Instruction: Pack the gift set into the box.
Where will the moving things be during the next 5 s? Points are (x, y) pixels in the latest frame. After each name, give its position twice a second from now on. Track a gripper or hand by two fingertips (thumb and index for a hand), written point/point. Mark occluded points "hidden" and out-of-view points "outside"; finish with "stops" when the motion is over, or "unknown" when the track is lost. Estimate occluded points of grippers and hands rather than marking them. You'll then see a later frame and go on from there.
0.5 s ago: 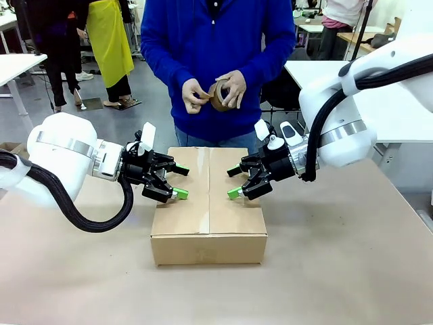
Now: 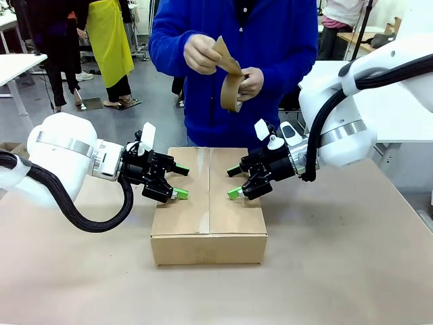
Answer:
brown packing tape roll: (232, 93) (224, 105) (216, 118) (212, 127) (211, 130) (212, 133) (212, 136) (212, 139) (213, 142) (217, 140) (222, 137)
hand on the left: (221, 58)/(216, 64) (216, 131)/(211, 136) (210, 205)/(206, 208) (214, 244)/(206, 252) (232, 232)/(215, 253) (235, 223)/(219, 256) (226, 193)/(219, 222) (223, 169)/(217, 193) (224, 147)/(217, 170) (222, 142)/(215, 161) (219, 142)/(213, 155)
hand on the right: (238, 72)/(239, 83) (227, 91)/(232, 101) (216, 109)/(224, 119) (209, 122)/(219, 131) (209, 125)/(218, 135) (208, 128)/(219, 137) (207, 131)/(218, 140) (210, 134)/(218, 143) (212, 137)/(218, 146) (216, 135)/(223, 144) (221, 131)/(228, 140)

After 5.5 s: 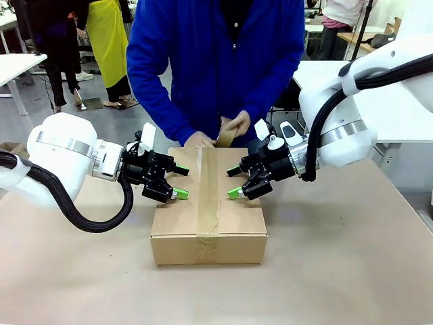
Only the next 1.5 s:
hand on the right: (227, 127)/(233, 137) outside outside (260, 160)/(267, 169)
robot's left gripper: (188, 197)/(189, 173) (188, 197)/(189, 173) (187, 194)/(190, 169) (88, 155)/(94, 125)
robot's right gripper: (229, 176)/(229, 195) (229, 176)/(229, 195) (230, 173)/(230, 192) (303, 129)/(299, 148)

